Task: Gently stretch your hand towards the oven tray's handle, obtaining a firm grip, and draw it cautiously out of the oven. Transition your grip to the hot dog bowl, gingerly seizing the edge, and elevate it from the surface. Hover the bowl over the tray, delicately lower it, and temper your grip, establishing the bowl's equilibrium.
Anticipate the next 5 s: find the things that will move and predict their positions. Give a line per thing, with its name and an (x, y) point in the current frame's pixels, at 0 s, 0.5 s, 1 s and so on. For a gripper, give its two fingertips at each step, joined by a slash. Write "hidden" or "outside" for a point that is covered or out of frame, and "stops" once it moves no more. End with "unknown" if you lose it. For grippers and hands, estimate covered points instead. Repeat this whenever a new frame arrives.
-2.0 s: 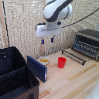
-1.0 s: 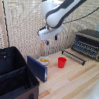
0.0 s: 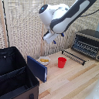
gripper: (62, 36)/(56, 42) (66, 36)/(60, 43) (68, 37)/(63, 44) (70, 38)/(67, 45) (74, 38)/(71, 45) (78, 38)/(74, 45) (81, 39)/(77, 46) (85, 42)/(81, 49) (87, 44)/(83, 50) (86, 45)/(84, 48) (85, 45)/(85, 46)

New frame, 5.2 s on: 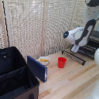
metal oven tray: (88, 46) (87, 46) (85, 47) stops
gripper: (84, 46)/(84, 46) (80, 47)/(80, 47) (76, 48)/(76, 49) (76, 47)/(74, 52) (73, 42)/(71, 49) (72, 36)/(69, 43) (73, 35)/(68, 42) (71, 38)/(65, 44) (67, 43)/(60, 47) (62, 46)/(54, 49) (56, 48)/(48, 50)

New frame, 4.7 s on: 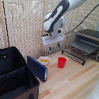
white bowl with hot dog: (44, 61) (44, 61) (44, 61) (44, 61) (44, 61) (45, 60) (45, 60) (44, 56) (44, 49) (47, 41) (54, 37)
gripper: (59, 47)/(51, 49) (54, 49)/(47, 50) (52, 51)/(45, 52) (53, 54)/(46, 55) (54, 56)/(47, 57) (55, 59)/(47, 60) (52, 60)/(50, 61) (50, 56)/(50, 56) (50, 48)/(50, 48) (53, 41)/(53, 41) (60, 37)/(59, 37)

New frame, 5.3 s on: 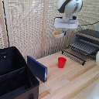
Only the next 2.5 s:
white bowl with hot dog: (58, 34) (66, 34) (73, 34) (81, 37) (85, 41) (86, 44)
gripper: (65, 35)/(64, 35) (72, 34)/(72, 34) (79, 35)/(79, 35) (88, 37)/(88, 37) (93, 43)/(93, 43) (94, 46)/(94, 45)

